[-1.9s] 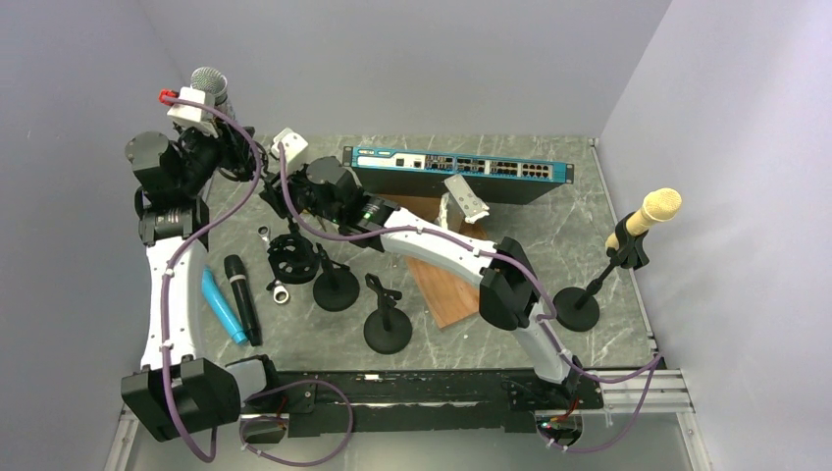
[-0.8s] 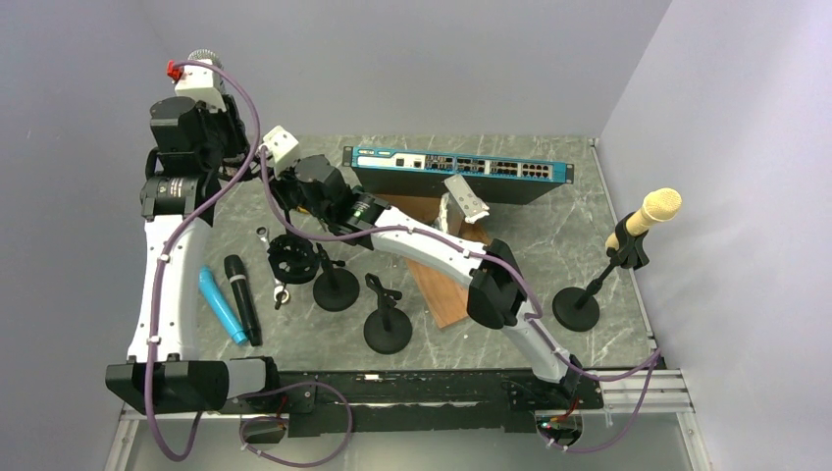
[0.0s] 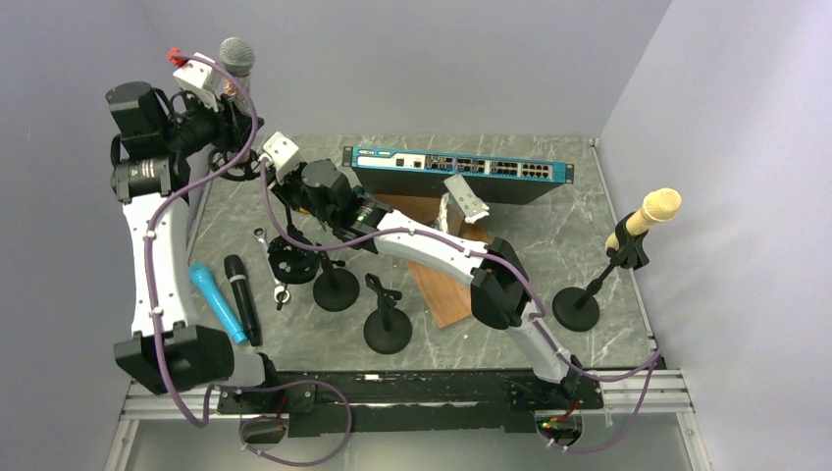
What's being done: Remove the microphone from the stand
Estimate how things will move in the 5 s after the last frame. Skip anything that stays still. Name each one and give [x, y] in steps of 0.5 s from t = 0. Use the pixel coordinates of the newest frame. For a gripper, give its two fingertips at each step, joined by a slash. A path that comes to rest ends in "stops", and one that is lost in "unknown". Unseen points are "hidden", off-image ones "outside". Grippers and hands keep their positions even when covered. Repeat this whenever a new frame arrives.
glittery microphone with silver head: [237, 99] [219, 97] [182, 99] [159, 123] [159, 144] hidden [195, 258] [209, 265] [227, 275] [237, 267] [239, 267]
black tripod stand with shock mount: [273, 198] [272, 205] [272, 210] [272, 217] [273, 223] stops
black microphone: [243, 299] [243, 299] [243, 299] [243, 299] [243, 299] [243, 299] [243, 299] [243, 299] [245, 299] [258, 296] [263, 294]
robot's left gripper: [249, 111]/[265, 119] [237, 115]/[254, 120] [194, 93]/[216, 92] [167, 151]/[191, 146] [150, 173]/[172, 165] [139, 209]/[158, 198] [168, 247]/[182, 235] [206, 269]/[219, 258] [223, 280]/[235, 270] [239, 271]/[250, 261] [247, 269]/[258, 260]
robot's right gripper: [270, 182]/[279, 172] [268, 185]/[277, 174] [267, 186]/[276, 175] [272, 216]/[295, 185] [276, 209]/[304, 176] [300, 195]/[332, 163] [328, 186]/[363, 156] [337, 197]/[371, 167] [343, 195]/[378, 166] [347, 201]/[381, 172] [352, 199]/[388, 170]

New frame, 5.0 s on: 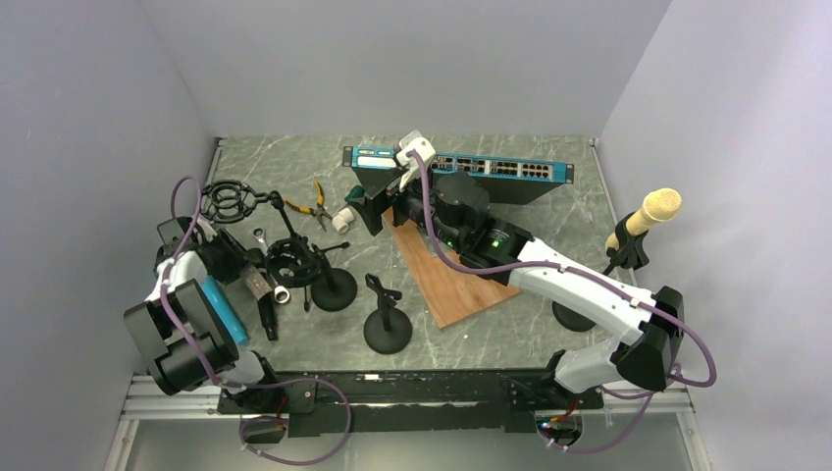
black tripod stand with shock mount: [270, 225] [270, 225] [270, 225] [270, 225] [270, 225] [271, 224] [273, 223] [278, 207] [292, 191] [320, 185] [341, 195]
robot's left gripper: [247, 270]/[257, 260] [235, 278]/[256, 258] [222, 273]/[248, 249] [248, 276]/[267, 252] [257, 273]/[274, 251] [254, 273]/[273, 251] [253, 273]/[272, 251] [256, 267]/[275, 247] [253, 255]/[272, 237] stops
robot's right gripper: [352, 199]/[388, 171] [353, 201]/[388, 172] [349, 205]/[383, 177] [320, 214]/[351, 188] [263, 222]/[293, 201] [270, 213]/[285, 202] [274, 201]/[282, 196] [279, 182]/[288, 178] [301, 164]/[311, 163] [337, 159]/[347, 160] [360, 178]/[370, 178]

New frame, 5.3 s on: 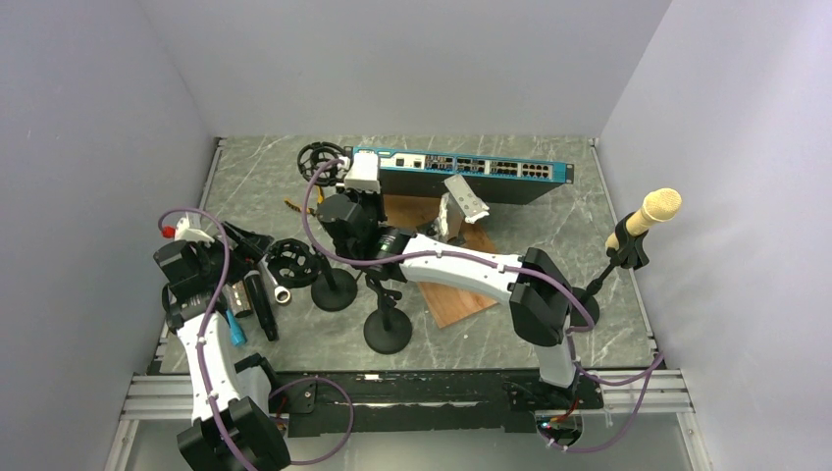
black tripod stand with shock mount: [350, 206] [355, 208] [357, 213] [355, 222] [354, 229] stops
robot's left gripper: [250, 257]/[270, 238] [233, 239]/[258, 218] [233, 229]/[256, 209] [236, 206]/[257, 188] [257, 189]/[276, 181] [269, 192]/[290, 191] [280, 202]/[302, 203] [284, 201]/[304, 203] [288, 203]/[307, 205] stops
robot's right gripper: [368, 183]/[377, 183] [374, 184]/[383, 185] [372, 190]/[381, 189] [364, 202]/[374, 200] [355, 224]/[390, 210] [371, 235]/[407, 215] [379, 251]/[406, 242] [378, 260]/[396, 255] [374, 261]/[385, 258] [374, 260]/[381, 258] [377, 255]/[384, 251]

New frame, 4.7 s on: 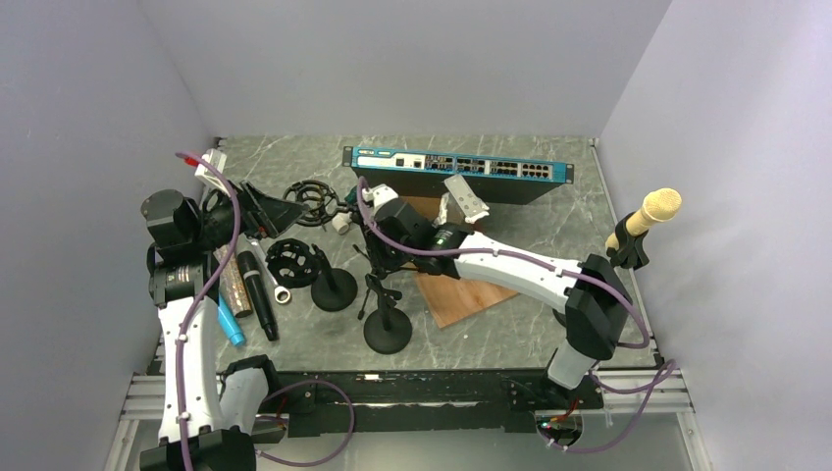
robot's right gripper: [375, 257]/[382, 254] [377, 255]/[390, 248] [377, 255]/[401, 250] [381, 251]/[385, 250] [383, 250]/[386, 249] [381, 251]/[385, 249] [386, 250]/[406, 244] [390, 249]/[391, 249] [391, 254]/[392, 254] [391, 251]/[402, 246] [379, 252]/[394, 246]

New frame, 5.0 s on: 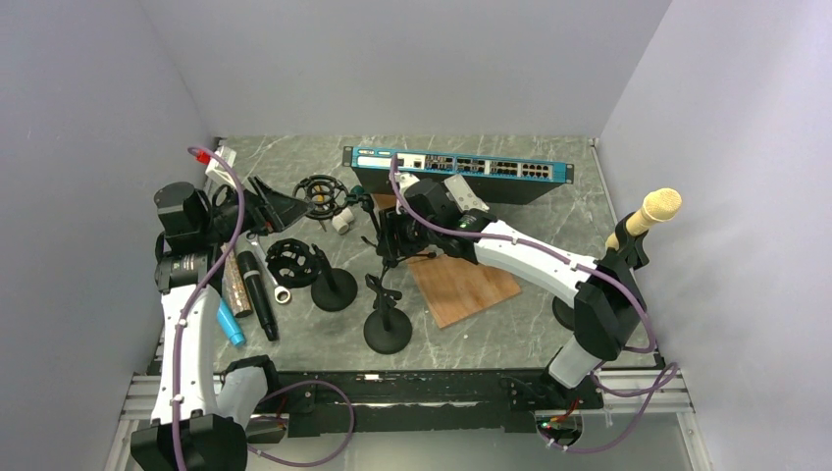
black tripod stand with shock mount: [361, 224] [361, 224] [359, 225] [366, 221] [372, 224] [370, 225] [362, 226] [355, 228] [356, 232] [362, 242] [363, 246]
robot's left gripper: [296, 205]/[313, 204] [294, 204]/[312, 201] [311, 202]/[328, 200] [313, 201]/[330, 198] [314, 201]/[330, 199] [314, 201]/[330, 199] [314, 196]/[329, 194] [313, 197]/[328, 194] [313, 203]/[331, 202] [310, 209]/[330, 208] [306, 212]/[329, 213]
robot's right gripper: [378, 251]/[394, 245] [386, 244]/[389, 243] [387, 243]/[390, 241] [389, 241]/[394, 238] [390, 244]/[408, 237] [395, 242]/[402, 239] [389, 244]/[395, 240] [392, 244]/[392, 244] [389, 252]/[409, 240] [377, 232]/[402, 216] [375, 223]/[402, 206]

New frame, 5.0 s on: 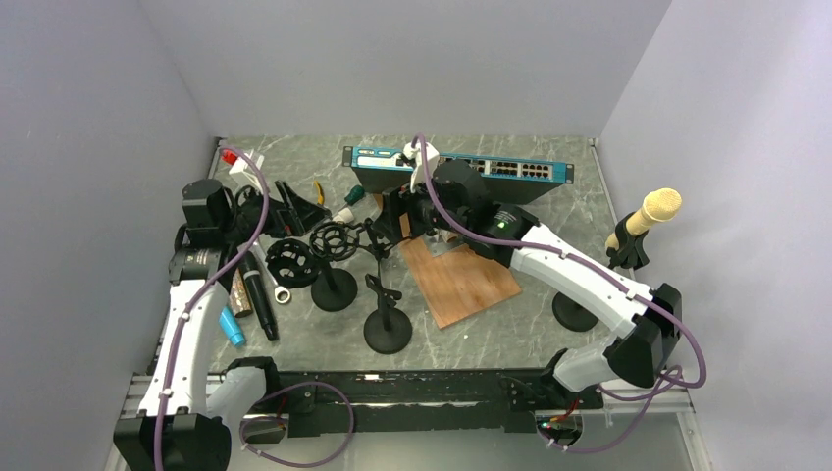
cream microphone: [645, 217] [645, 217] [645, 217] [645, 217] [645, 217] hidden hidden [643, 216] [610, 204] [572, 194] [514, 193]
black round-base stand with clip: [597, 285] [597, 285] [597, 285] [597, 285] [597, 285] [597, 285] [597, 285] [595, 284] [574, 274] [550, 267] [499, 268]
robot's left gripper: [305, 210]/[329, 211] [302, 193]/[327, 201] [313, 192]/[334, 205] [378, 199]/[389, 236] [486, 201]/[499, 245] [466, 193]/[481, 244] [460, 198]/[475, 249] [466, 204]/[480, 252] [464, 207]/[479, 253] [456, 206]/[474, 250] [423, 197]/[447, 236]
robot's right gripper: [375, 223]/[403, 206] [420, 198]/[458, 178] [528, 154]/[582, 153] [568, 154]/[623, 162] [593, 157]/[648, 174] [606, 164]/[666, 184] [636, 175]/[693, 201] [631, 188]/[675, 211] [618, 186]/[646, 195] [571, 181]/[599, 180] [505, 176]/[527, 168]

